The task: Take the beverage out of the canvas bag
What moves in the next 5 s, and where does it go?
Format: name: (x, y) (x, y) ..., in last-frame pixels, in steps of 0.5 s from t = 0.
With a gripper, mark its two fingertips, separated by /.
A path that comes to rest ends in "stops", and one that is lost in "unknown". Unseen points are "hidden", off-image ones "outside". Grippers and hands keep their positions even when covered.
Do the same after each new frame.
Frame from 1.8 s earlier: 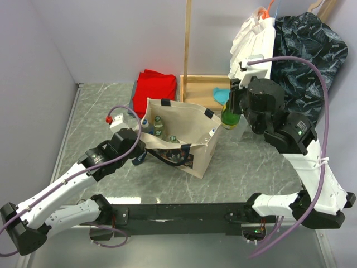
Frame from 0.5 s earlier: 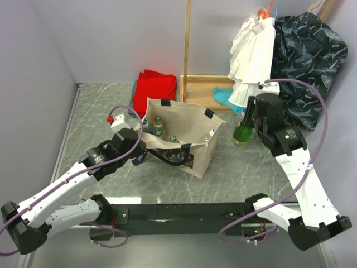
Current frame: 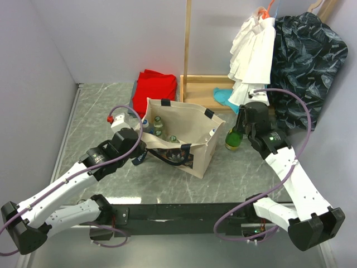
green glass bottle: (234, 137) (230, 134) (227, 134) (226, 132) stops
robot's right gripper: (238, 121)/(245, 122) (233, 119)/(239, 119) (229, 119)/(235, 120) (227, 118)/(232, 118) (226, 117)/(232, 117) (226, 116)/(232, 116) (226, 117)/(232, 118) (226, 117)/(231, 117) (225, 117)/(231, 117) (223, 114)/(232, 115) (230, 107)/(239, 109)

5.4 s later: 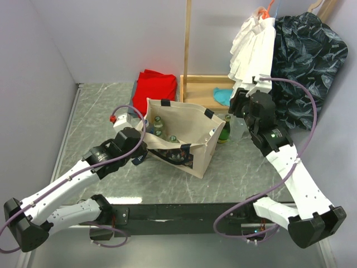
robot's left gripper: (145, 145)/(146, 145) (143, 146)/(144, 146) (138, 151)/(138, 150) (140, 150)/(141, 150) (138, 151)/(143, 149) (141, 150)/(144, 149) stops
robot's right gripper: (231, 100)/(242, 102) (201, 105)/(212, 101) (186, 118)/(197, 113) (178, 138)/(188, 131) (180, 158)/(189, 152) (181, 161)/(192, 155) (189, 145)/(204, 140) (186, 142)/(201, 136) (186, 141)/(196, 137) (185, 141)/(195, 137) (186, 141)/(193, 139)

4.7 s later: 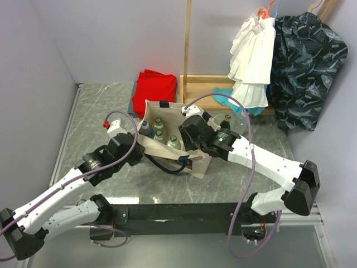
robot's right gripper: (185, 142)/(194, 138) (187, 141)/(193, 138) (187, 140)/(194, 138) (190, 140)/(197, 138) (192, 139)/(199, 136) (191, 131)/(198, 128) (190, 127)/(197, 124) (190, 124)/(197, 121) (190, 117)/(197, 114) (193, 107)/(200, 104) (198, 100)/(206, 97)

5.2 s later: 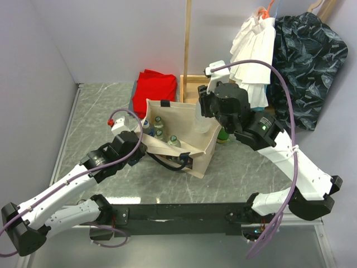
clear plastic water bottle: (204, 116) (211, 112) (225, 110) (243, 116) (248, 123) (248, 133) (249, 138) stops
robot's right gripper: (201, 98)/(209, 95) (210, 90)/(219, 88) (222, 87)/(231, 85) (250, 90)/(261, 90) (253, 100)/(262, 100) (255, 110)/(263, 111) (256, 119)/(264, 121) (260, 120)/(267, 122) (258, 120)/(265, 123) stops

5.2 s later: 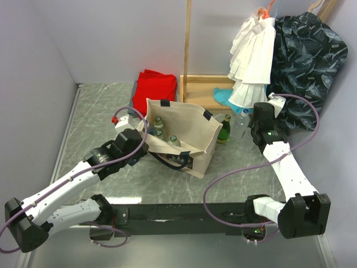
robot's left gripper: (145, 147)/(148, 146) (145, 147)/(148, 146) (145, 147)/(148, 146) (145, 147)/(148, 146) (146, 147)/(149, 146) (145, 147)/(148, 146) (146, 146)/(147, 146) (143, 147)/(145, 147) (141, 149)/(142, 149) (142, 151)/(143, 150) (141, 153)/(142, 152)
robot's right gripper: (257, 121)/(264, 124) (256, 122)/(263, 125) (254, 122)/(261, 125) (253, 117)/(267, 123) (262, 105)/(277, 113) (245, 107)/(261, 111) (215, 109)/(231, 105) (192, 118)/(206, 111) (174, 133)/(186, 124) (172, 153)/(184, 144) (173, 159)/(185, 150)

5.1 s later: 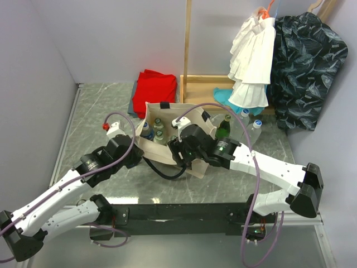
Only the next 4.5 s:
robot's right gripper: (174, 158)/(186, 149) (176, 146)/(190, 138) (168, 132)/(182, 124) (169, 141)/(182, 132) (170, 143)/(181, 136) (169, 142)/(179, 136) (168, 139)/(176, 133) (168, 140)/(176, 134) (170, 141)/(176, 137) (170, 140)/(175, 137)

